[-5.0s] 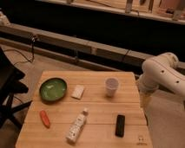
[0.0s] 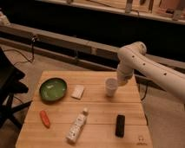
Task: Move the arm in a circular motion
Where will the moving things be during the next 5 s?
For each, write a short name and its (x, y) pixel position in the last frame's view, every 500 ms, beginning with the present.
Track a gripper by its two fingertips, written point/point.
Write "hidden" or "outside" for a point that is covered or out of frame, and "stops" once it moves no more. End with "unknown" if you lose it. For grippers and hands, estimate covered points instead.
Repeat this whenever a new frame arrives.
robot's right gripper: (121, 87)/(119, 84) (119, 88)/(118, 84) (118, 88)/(116, 85) (116, 89)/(115, 85) (115, 89)/(113, 85) (114, 89)/(113, 86) (114, 90)/(112, 86) (113, 90)/(111, 87) (113, 91)/(111, 87) (112, 92)/(110, 88) (113, 92)/(111, 89)

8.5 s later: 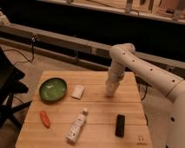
robot's right gripper: (112, 93)/(110, 89) (112, 93)/(110, 90) (114, 86)/(112, 83) (104, 82)/(102, 79) (95, 89)/(92, 86) (101, 99)/(98, 96) (110, 101)/(108, 98) (110, 88)/(108, 85) (97, 86)/(93, 83) (94, 83)/(93, 82) (101, 82)/(100, 81)

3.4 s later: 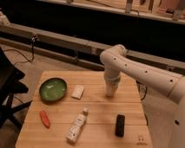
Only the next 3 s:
robot's right gripper: (111, 91)/(109, 88) (100, 85)/(97, 82) (93, 84)/(92, 83) (101, 82)/(100, 81) (105, 81)/(104, 80) (108, 83)/(108, 82) (106, 86)/(105, 85)

